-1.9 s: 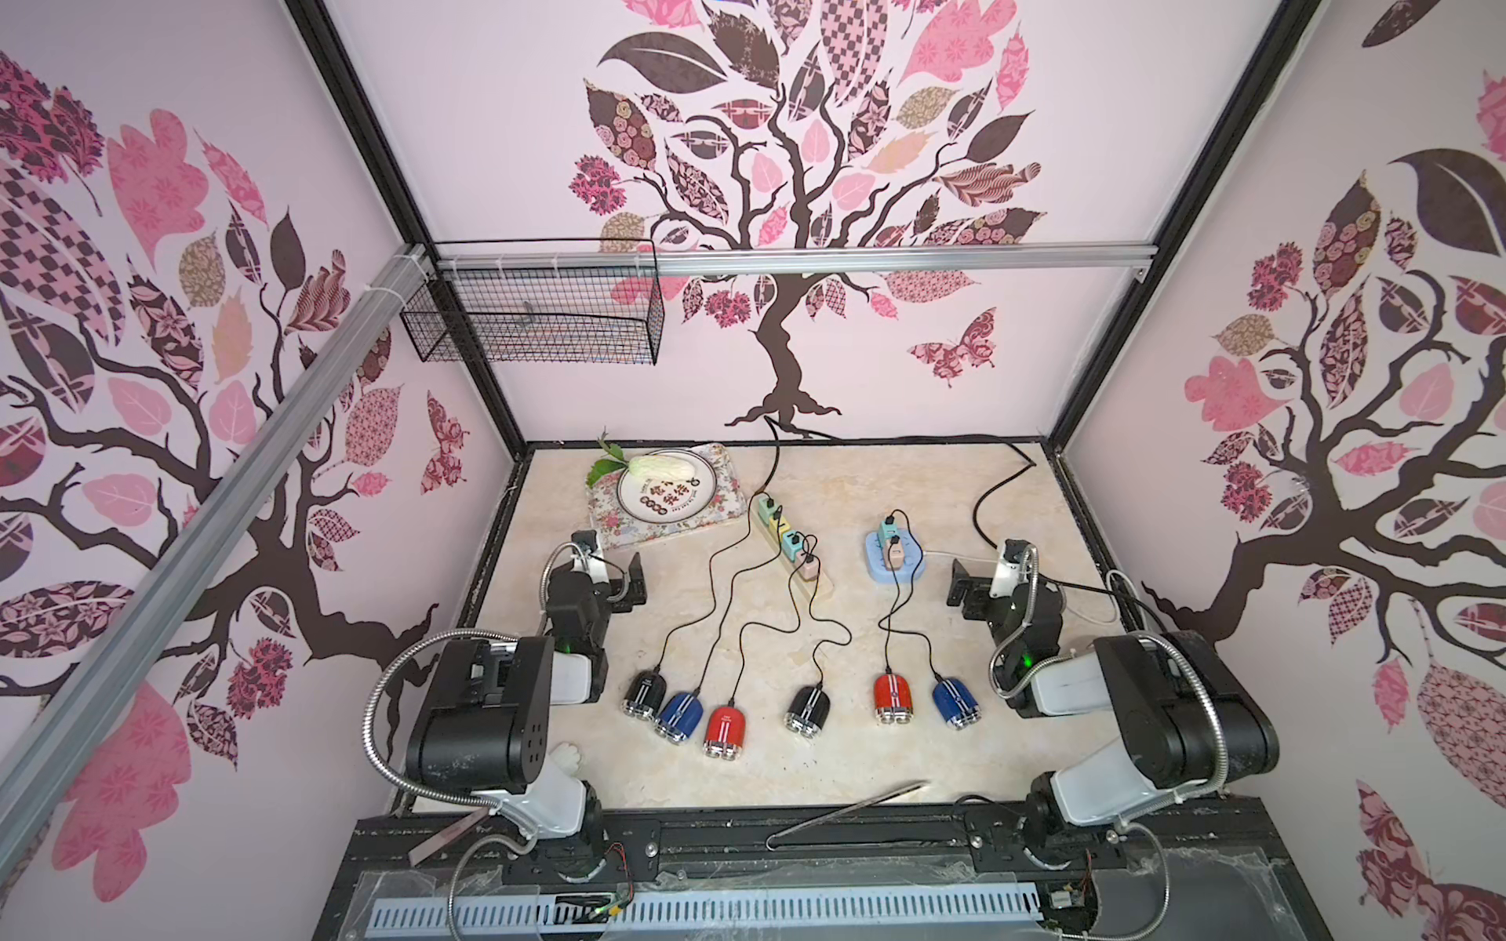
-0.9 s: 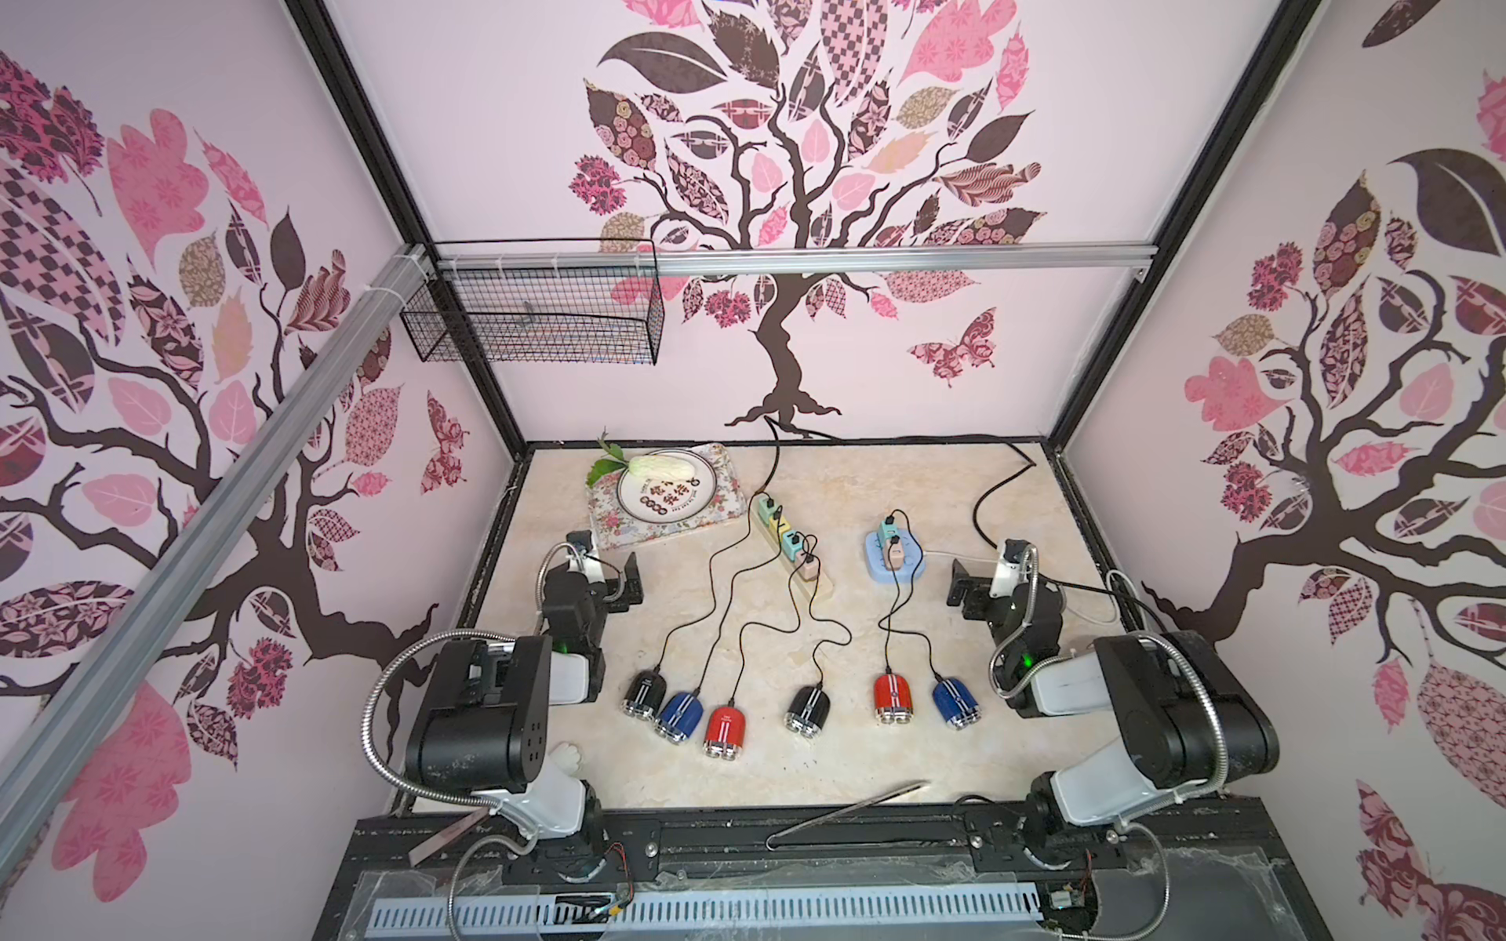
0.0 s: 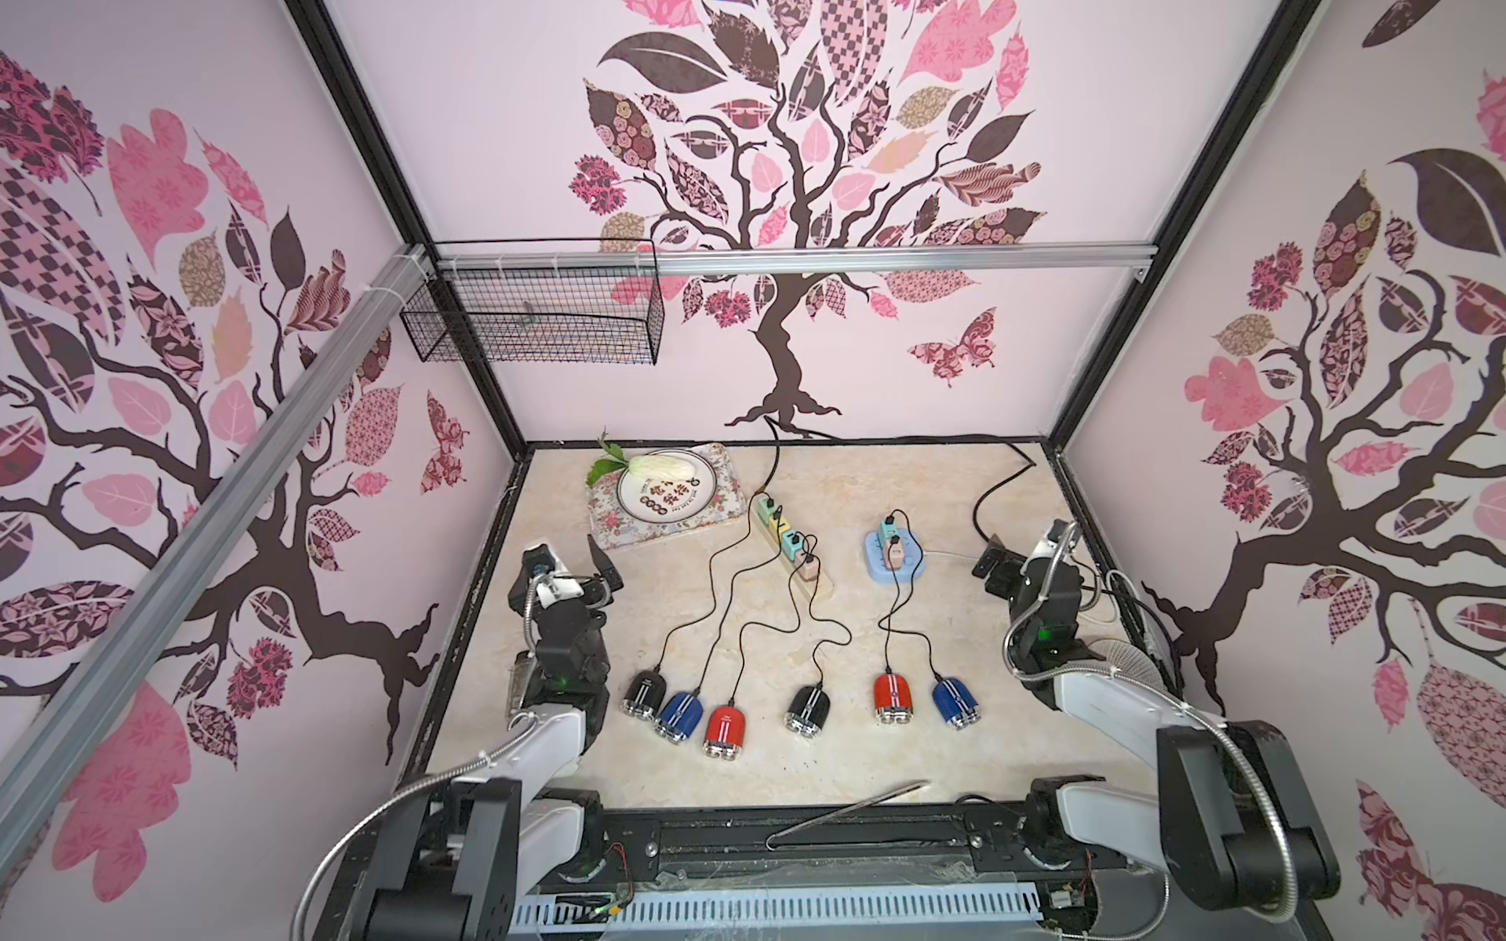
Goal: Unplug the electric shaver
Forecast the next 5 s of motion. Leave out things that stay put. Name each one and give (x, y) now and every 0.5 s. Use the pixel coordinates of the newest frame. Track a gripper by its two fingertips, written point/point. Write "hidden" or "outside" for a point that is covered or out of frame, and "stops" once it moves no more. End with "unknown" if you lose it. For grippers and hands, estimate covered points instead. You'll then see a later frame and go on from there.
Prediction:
left gripper: (527, 548)/(591, 536) (626, 562)/(679, 558) (724, 575)/(768, 580) (820, 602)/(858, 614) (882, 647)/(923, 665) (891, 681)/(939, 698) (886, 696)/(934, 710) (877, 696)/(922, 709) (874, 696)/(918, 708) stops
right gripper: (993, 536)/(1050, 546) (974, 556)/(1019, 567) (955, 576)/(988, 589) (943, 592)/(969, 606) (941, 598)/(967, 612) (942, 598)/(967, 612) (944, 598)/(967, 612) (940, 598)/(965, 612) stops

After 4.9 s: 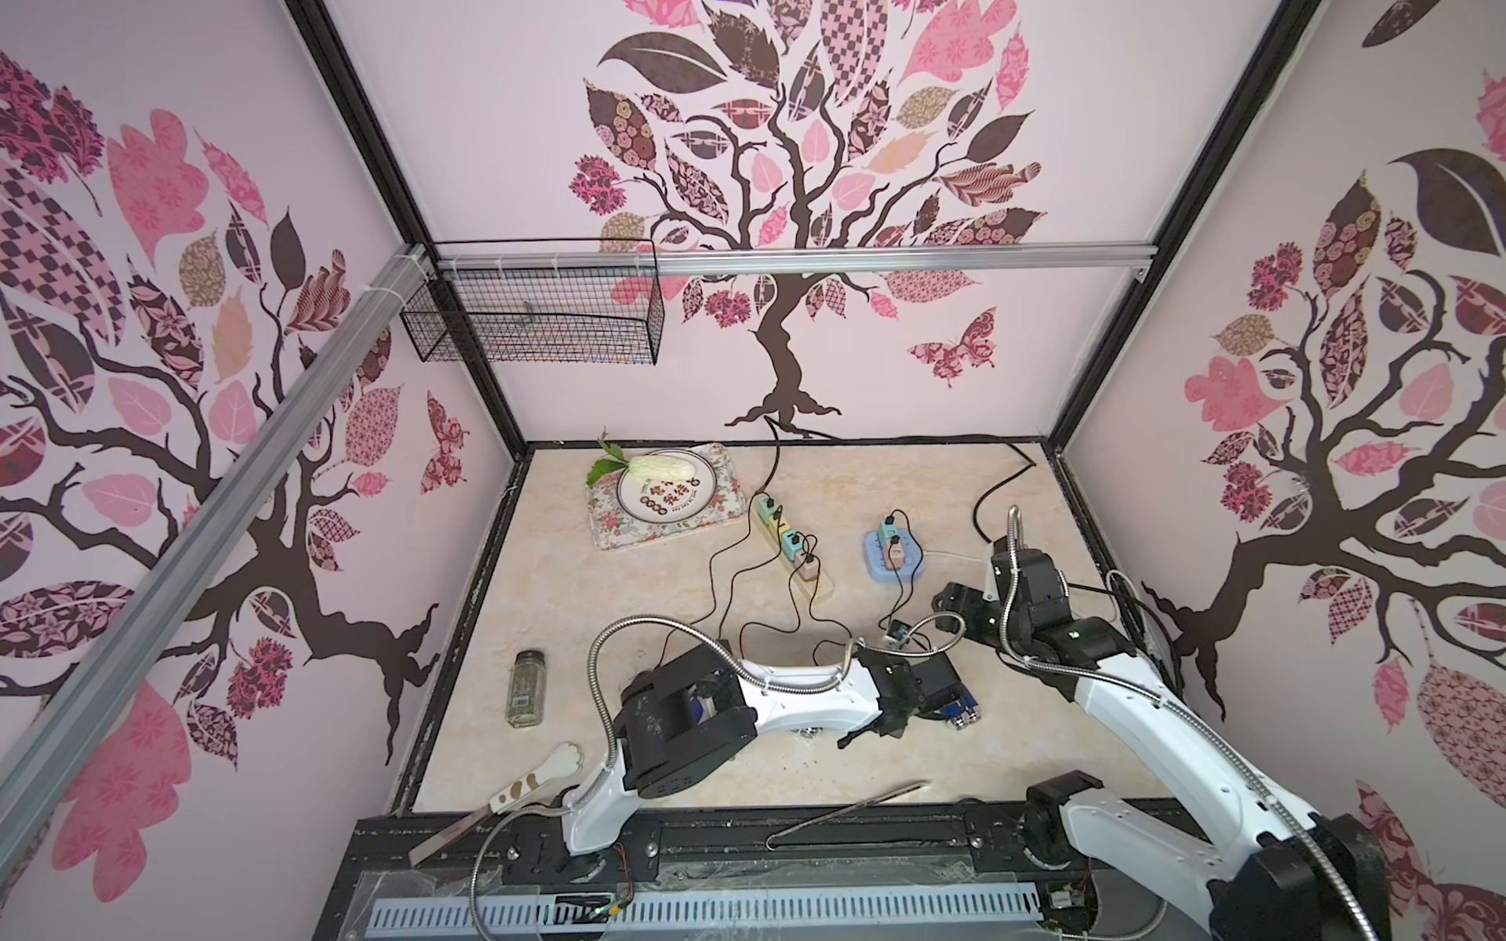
black charging cable: (892, 612) (892, 612) (897, 600) (901, 588) stops
left gripper: (875, 696)/(911, 703) (875, 694)/(911, 703) (871, 668)/(906, 682) (859, 654)/(889, 673) (859, 647)/(889, 668) stops
right gripper: (932, 600)/(958, 614) (930, 600)/(955, 614) (911, 602)/(932, 621) (892, 609)/(908, 628) (885, 612)/(899, 628) (880, 612)/(894, 628) stops

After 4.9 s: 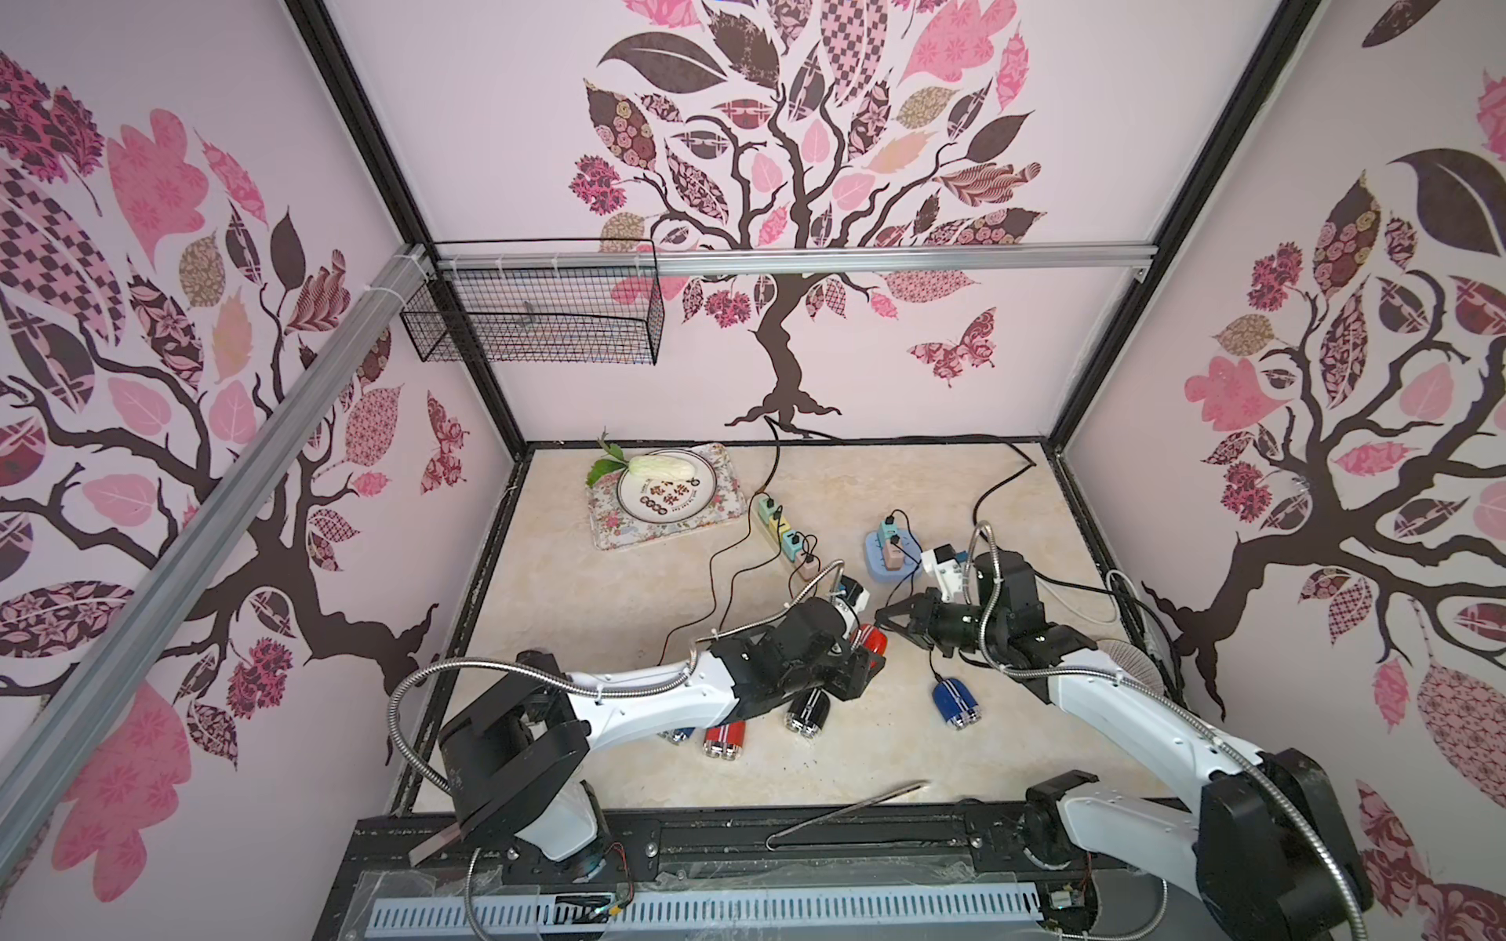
red electric shaver: (866, 649) (868, 649) (868, 649) (869, 650) (870, 651) (873, 656) (875, 658) (876, 677) (881, 699) (880, 689) hidden
left gripper: (852, 640)/(885, 661) (852, 640)/(885, 661) (852, 640)/(885, 661) (853, 641)/(886, 662) (854, 642)/(887, 663) (857, 647)/(890, 670) (859, 648)/(892, 670) (862, 667)/(894, 691) (865, 690)/(896, 713) (864, 680)/(897, 701) (852, 688)/(888, 704)
right gripper: (875, 612)/(885, 626) (877, 612)/(885, 626) (878, 614)/(883, 624) (879, 616)/(882, 624) (880, 618)/(882, 626) (880, 621)/(883, 628) (883, 618)/(886, 625) (895, 603)/(897, 610) (908, 577)/(910, 584) (911, 612)/(913, 619) (903, 628)/(906, 635)

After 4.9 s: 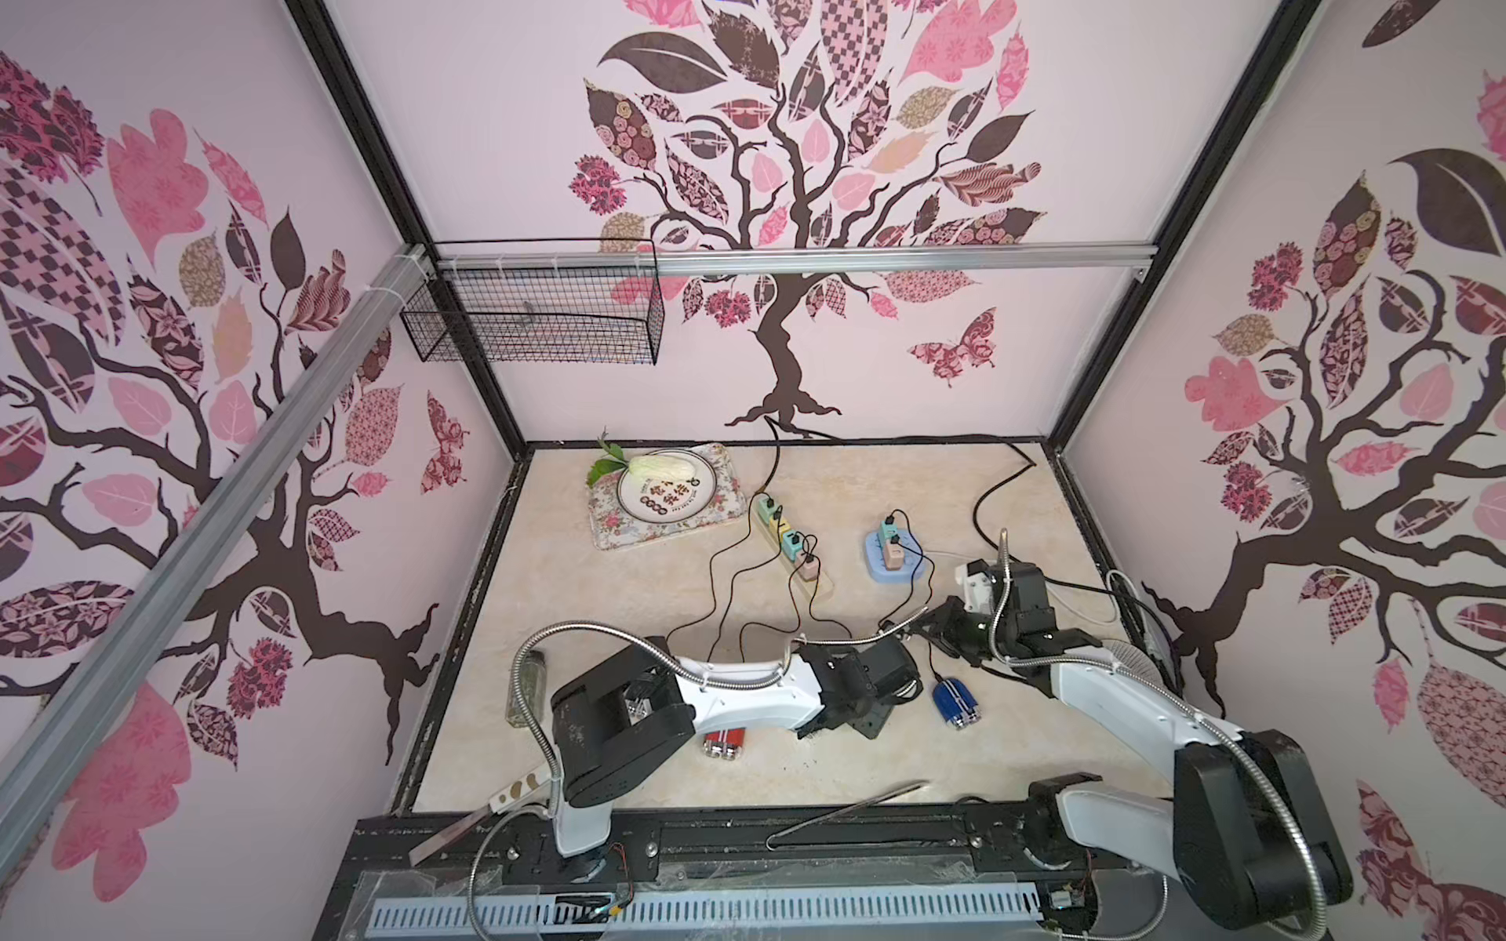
left gripper: (854, 687)/(889, 703) (847, 689)/(885, 706) (845, 689)/(887, 708) (842, 687)/(892, 708) (849, 672)/(901, 693) (850, 580)/(892, 598) (837, 510)/(864, 524) (845, 506)/(866, 523) (855, 506)/(870, 525) (871, 518)/(878, 541) (878, 525)/(880, 548)
right gripper: (904, 626)/(906, 633) (901, 633)/(906, 640) (899, 628)/(911, 645) (911, 612)/(925, 630) (919, 598)/(931, 619) (913, 557)/(925, 578) (892, 527)/(907, 546) (882, 530)/(900, 544) (873, 533)/(895, 545) (873, 541)/(897, 550) (875, 546)/(901, 553)

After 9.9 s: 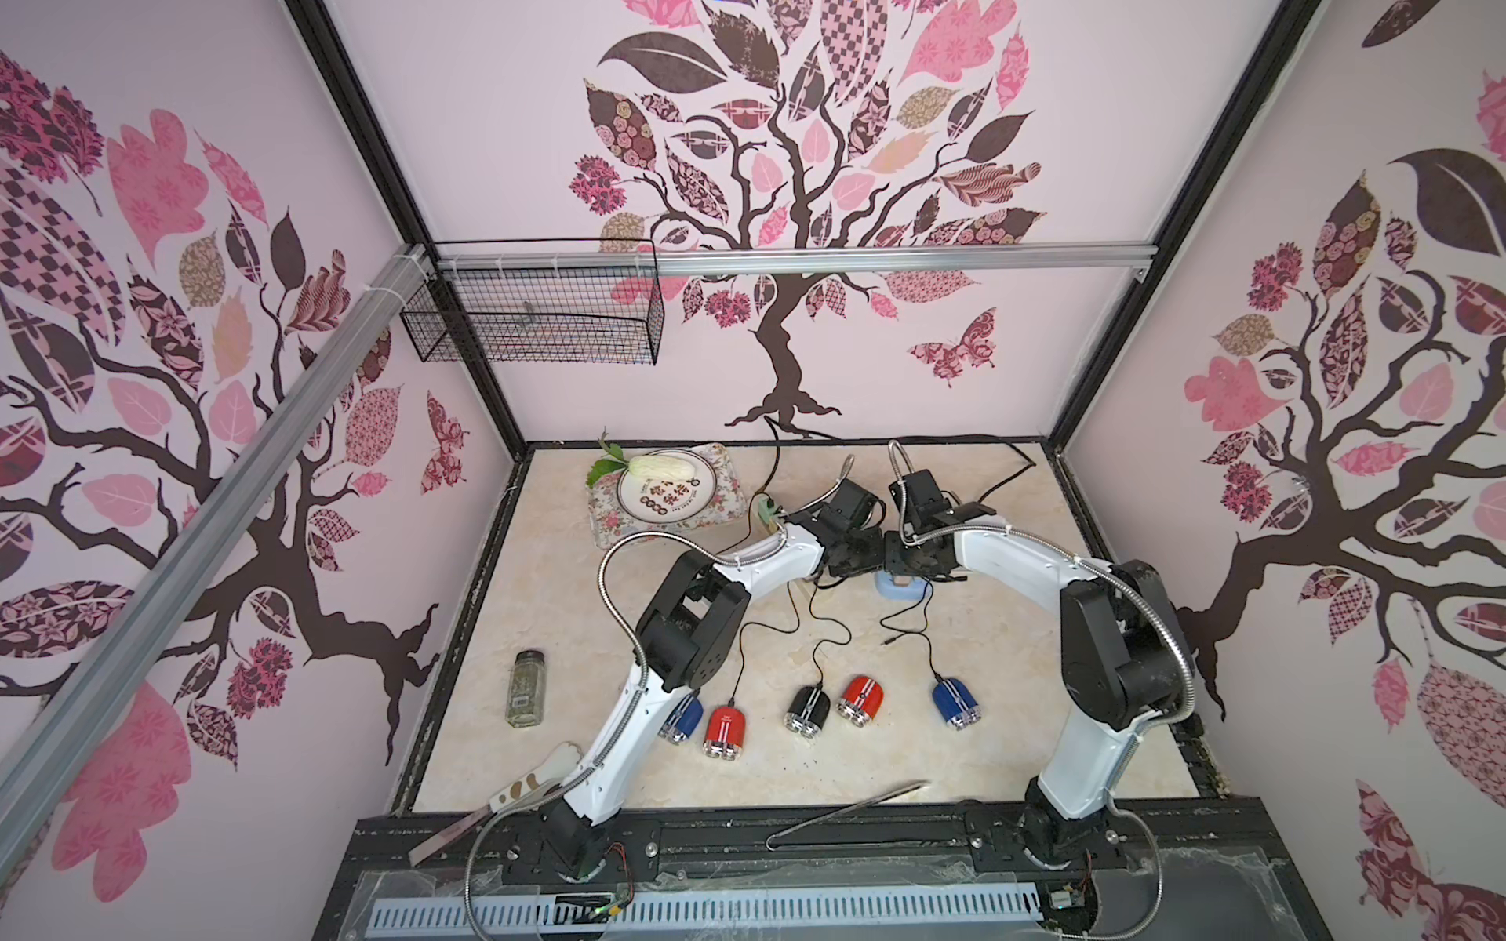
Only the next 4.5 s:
pink plug adapter: (901, 574) (901, 572) (901, 570) (906, 558) (917, 564) (933, 568) (960, 576) (971, 579) (970, 587) (973, 604)
black charging cable: (913, 600) (913, 598) (913, 595) (915, 591) (929, 595) (948, 600) (983, 602) (995, 607) (987, 618) (980, 630)
right gripper: (889, 572)/(911, 574) (889, 568)/(912, 570) (889, 565)/(913, 567) (894, 556)/(915, 560) (907, 562)/(926, 566) (926, 564)/(943, 572) (955, 569)/(969, 580) (972, 570)/(982, 583) (972, 578)/(982, 592) (974, 593)/(985, 609)

